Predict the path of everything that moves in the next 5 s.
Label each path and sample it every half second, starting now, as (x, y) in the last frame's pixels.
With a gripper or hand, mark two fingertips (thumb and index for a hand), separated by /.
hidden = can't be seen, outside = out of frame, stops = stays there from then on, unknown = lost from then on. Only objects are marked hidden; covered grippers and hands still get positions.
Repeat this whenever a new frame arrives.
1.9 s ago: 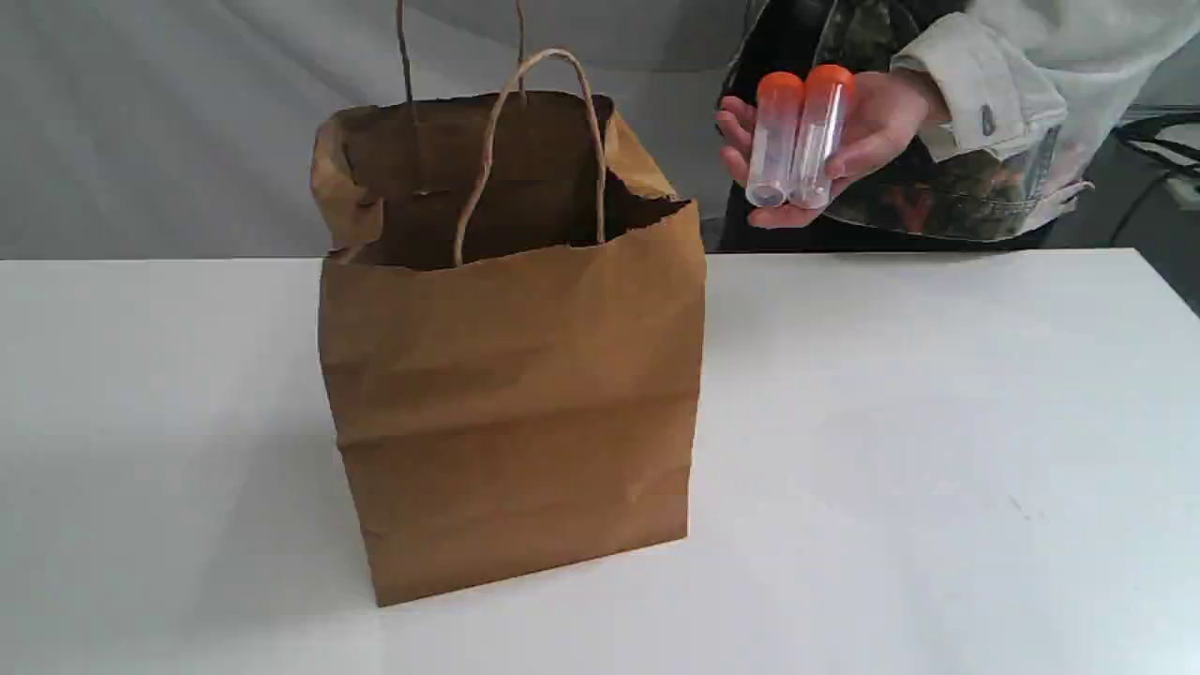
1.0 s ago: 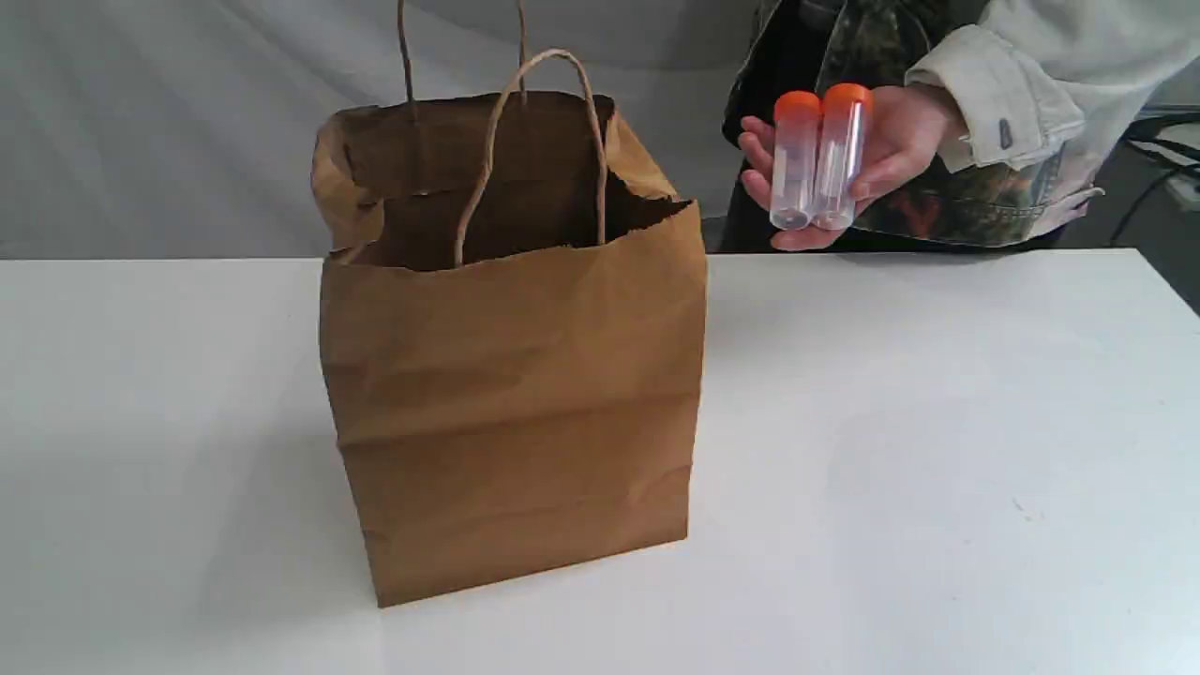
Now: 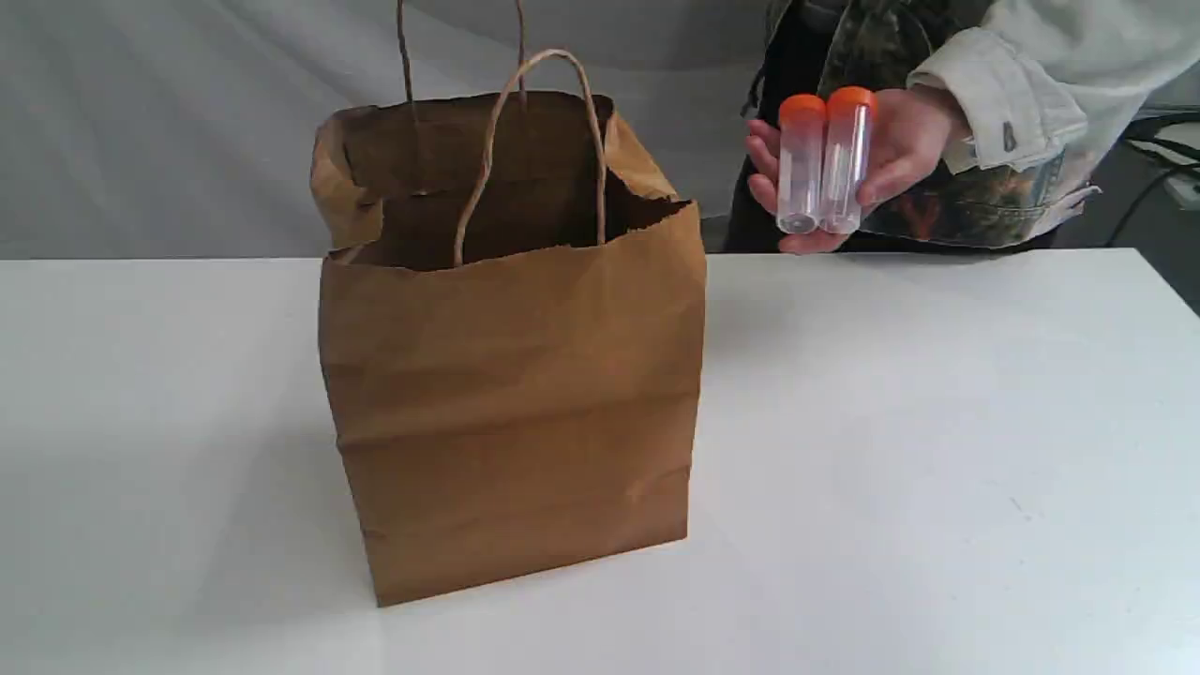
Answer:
brown paper bag: (512, 349) (512, 349) (512, 349) (513, 349) (518, 349) (512, 358) (501, 364) (457, 392) (449, 392) (444, 383) (441, 376)
clear tube with orange cap: (801, 163) (795, 176) (803, 180) (810, 184) (812, 185) (818, 186) stops
clear tube with orange cap: (846, 159) (842, 173) (850, 176) (857, 178) (858, 179) (863, 180) stops
left gripper: outside outside outside outside outside outside outside outside (446, 304)/(491, 345) (392, 273)/(477, 349) (340, 179)/(456, 267)
right gripper: outside outside outside (593, 41)/(628, 98) (589, 135)/(635, 169) (611, 206)/(626, 216) (611, 191)/(624, 201) (542, 217)/(555, 227) (530, 222)/(543, 231) (532, 230)/(545, 239) (536, 235)/(549, 244)
hand on the right: (863, 197)/(782, 246) (857, 208)/(780, 259) (867, 211)/(789, 264) (875, 214)/(797, 268) (873, 213)/(798, 267) (874, 212)/(799, 264) stops

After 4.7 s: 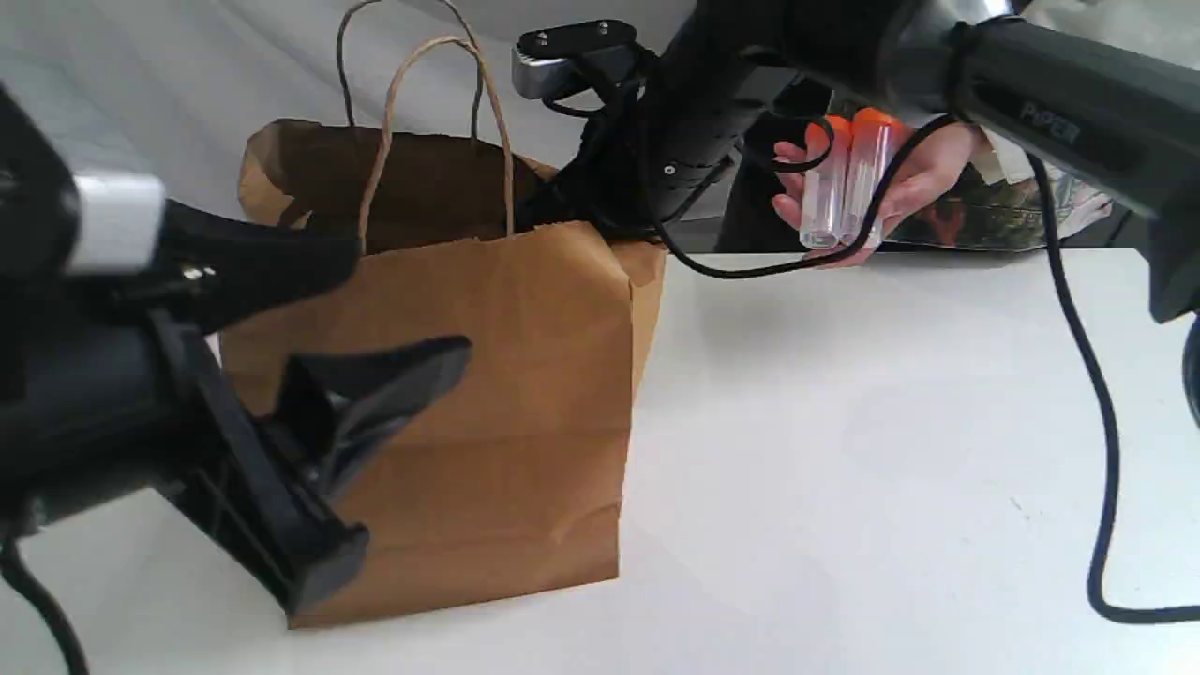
brown paper bag: (443, 377) (440, 376) (445, 363) (461, 334) (479, 331) (496, 328) (524, 322) (566, 311) (522, 340) (536, 342) (549, 343)
left gripper: (356, 253)/(467, 352) (329, 130)/(448, 210) (336, 64)/(427, 116) (394, 84)/(401, 97) (426, 54)/(433, 63) (458, 24)/(466, 28) (486, 17)/(494, 19) (479, 95)/(489, 105) (414, 128)/(431, 145) (405, 77)/(461, 130) (356, 0)/(405, 0)
right gripper: (536, 234)/(549, 244) (536, 236)/(549, 245) (563, 241)/(576, 249) (628, 251)/(641, 259) (657, 241)/(670, 249) (686, 230)/(699, 239) (702, 206)/(716, 215) (662, 149)/(675, 158) (603, 162)/(618, 177) (607, 140)/(632, 179) (623, 0)/(649, 41)
hand on the right: (883, 210)/(806, 261) (882, 213)/(809, 265) (883, 215)/(810, 267) (887, 214)/(810, 264) outside outside outside (1010, 227)/(1037, 242) (828, 194)/(849, 210) (831, 172)/(848, 188) (836, 150)/(840, 174)
hand on the left: outside outside outside outside outside outside outside outside (608, 72)/(600, 87) (573, 78)/(561, 93) (553, 84)/(542, 99)

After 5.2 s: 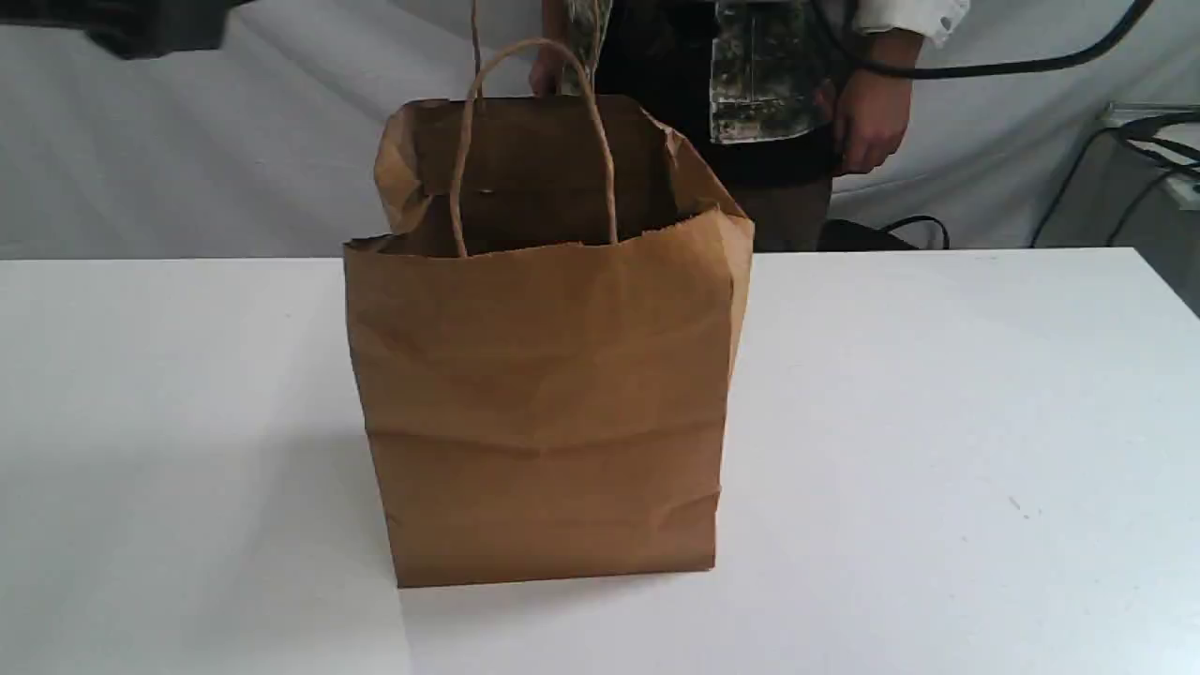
right gripper: outside outside outside outside (1157, 502)/(1198, 489) (1084, 600)/(1198, 591) (1084, 599)/(1198, 590) (1085, 599)/(1198, 589) (1085, 599)/(1198, 589) (1084, 600)/(1198, 590) (1126, 638)/(1198, 630)

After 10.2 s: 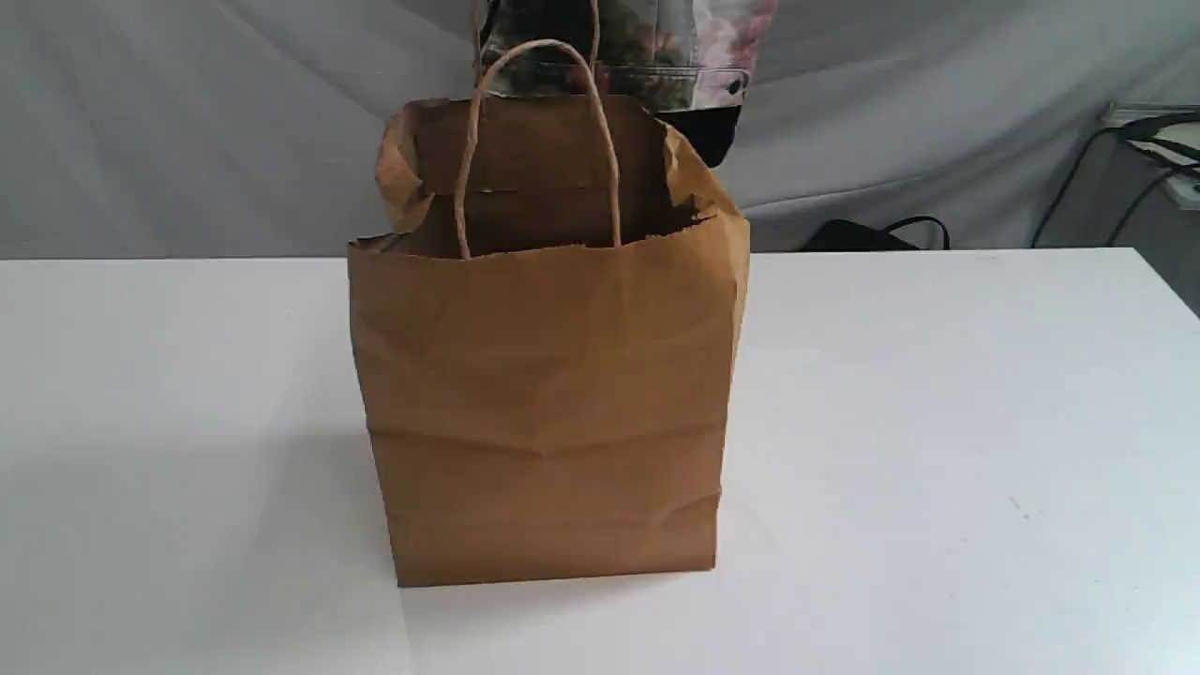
hand on the right: outside outside outside (1094, 138)/(1107, 159) (1152, 197)/(1158, 224) (1098, 195)/(1101, 220) (1054, 156)/(1044, 182) (1012, 107)/(987, 136) (979, 67)/(941, 99) outside outside
hand on the left: outside outside (572, 81)/(561, 96) (699, 110)/(682, 127) (765, 118)/(754, 138) (765, 99)/(755, 118) (756, 94)/(748, 114) (746, 93)/(739, 113) (739, 95)/(733, 115) (748, 109)/(739, 129) (754, 118)/(743, 137)

